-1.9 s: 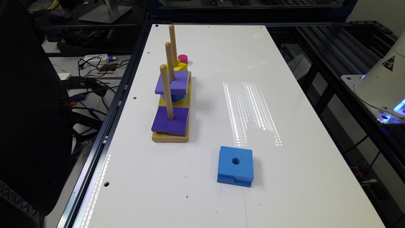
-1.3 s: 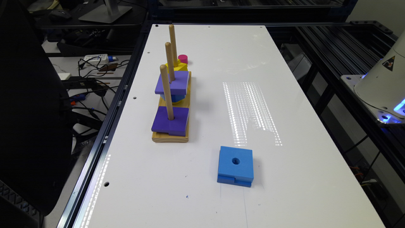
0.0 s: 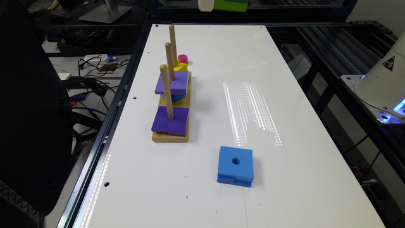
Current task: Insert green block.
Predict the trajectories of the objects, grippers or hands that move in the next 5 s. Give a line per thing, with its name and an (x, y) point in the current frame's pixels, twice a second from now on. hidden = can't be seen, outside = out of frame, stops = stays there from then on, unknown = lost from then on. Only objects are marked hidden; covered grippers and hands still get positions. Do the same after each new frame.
green square block: (230, 0) (218, 18) (207, 39) (198, 57) (194, 64) (194, 66) (194, 66) (193, 64) (193, 64) (192, 62) (191, 59)
gripper: outside (193, 22) (184, 44) (179, 59) (177, 66) (177, 67) (177, 67) (177, 66) (176, 64) (176, 62) (176, 59)

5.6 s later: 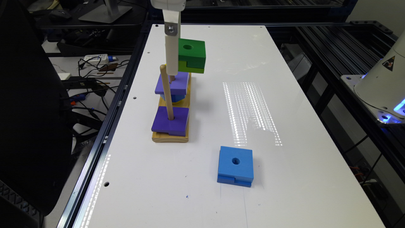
green square block: (189, 55) (183, 55) (178, 56) (176, 59) (175, 61) (175, 63) (174, 64) (174, 63) (171, 61) (169, 61) (167, 61)
gripper: (172, 56) (163, 56) (161, 56) (161, 59) (159, 61) (159, 64) (159, 64) (159, 63) (156, 61) (152, 61) (151, 61)

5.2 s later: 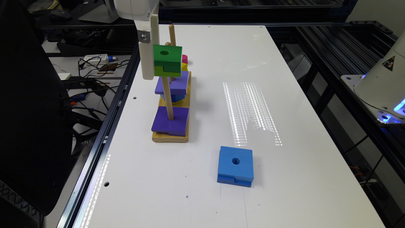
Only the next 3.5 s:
green square block: (166, 61) (165, 59) (165, 58) (165, 60) (165, 61) (166, 63) (166, 68) (166, 73)
gripper: (151, 61) (151, 60) (151, 58) (151, 59) (152, 62) (152, 62) (152, 67) (152, 74)

